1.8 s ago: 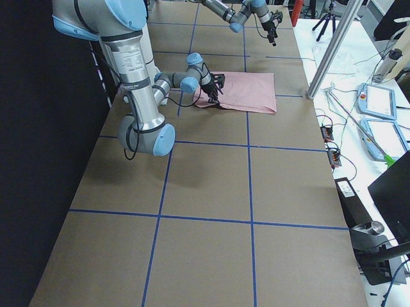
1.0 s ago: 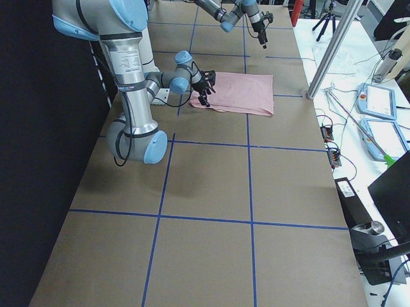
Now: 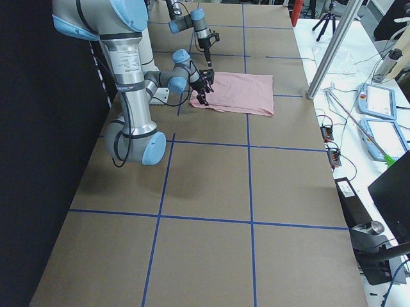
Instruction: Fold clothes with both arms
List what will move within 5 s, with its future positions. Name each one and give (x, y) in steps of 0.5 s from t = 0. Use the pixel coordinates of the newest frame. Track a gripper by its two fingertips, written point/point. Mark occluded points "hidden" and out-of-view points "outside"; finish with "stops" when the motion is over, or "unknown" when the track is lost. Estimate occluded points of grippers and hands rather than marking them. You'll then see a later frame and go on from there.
robot's left gripper: (210, 64)/(210, 68) (203, 70)/(203, 73) (200, 72)/(200, 75) stops
robot's right gripper: (209, 94)/(208, 105) (209, 94)/(207, 106) (208, 94)/(207, 106) (208, 94)/(207, 106) (207, 94)/(206, 106) (204, 90)/(201, 101) (201, 89)/(196, 98) (202, 94)/(197, 101) (202, 96)/(198, 102) stops

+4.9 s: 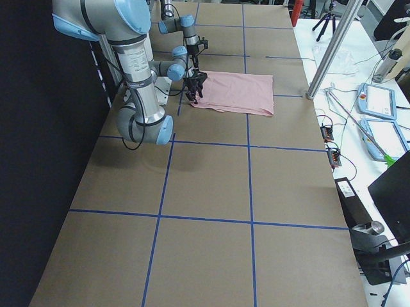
pink cloth: (234, 93) (234, 93) (234, 92) (234, 92) (232, 92) (225, 90) (220, 89) (221, 91) (224, 92) (229, 93) (230, 93)
robot's left gripper: (198, 74)/(198, 74) (198, 74)/(198, 74) (198, 74)/(198, 74) (198, 74)/(198, 74) (198, 72)/(198, 73) (192, 59)/(191, 59) (187, 50)/(187, 50) (191, 54)/(191, 54) (207, 56)/(207, 57) (237, 60)/(237, 61) (259, 54)/(258, 59)
robot's right gripper: (201, 98)/(197, 104) (201, 99)/(196, 104) (200, 98)/(196, 103) (198, 100)/(198, 100) (198, 99)/(198, 99) (195, 91)/(194, 91) (189, 82)/(188, 82) (192, 83)/(192, 83) (212, 86)/(212, 87) (237, 95)/(236, 96) (259, 97)/(258, 104)

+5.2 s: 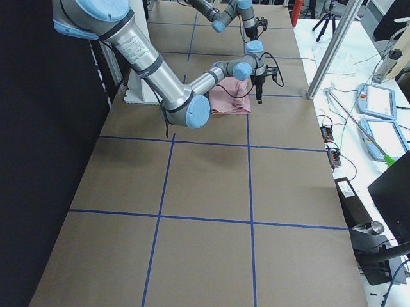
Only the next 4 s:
robot's left gripper: (257, 49)/(256, 56) (251, 30)/(247, 36) (249, 9)/(243, 16) outside/(242, 4) outside outside stops
robot's right gripper: (260, 93)/(260, 103) (258, 102)/(261, 114) (248, 140)/(253, 154) (236, 173)/(238, 192) (216, 203)/(215, 225) (209, 209)/(206, 231) stops

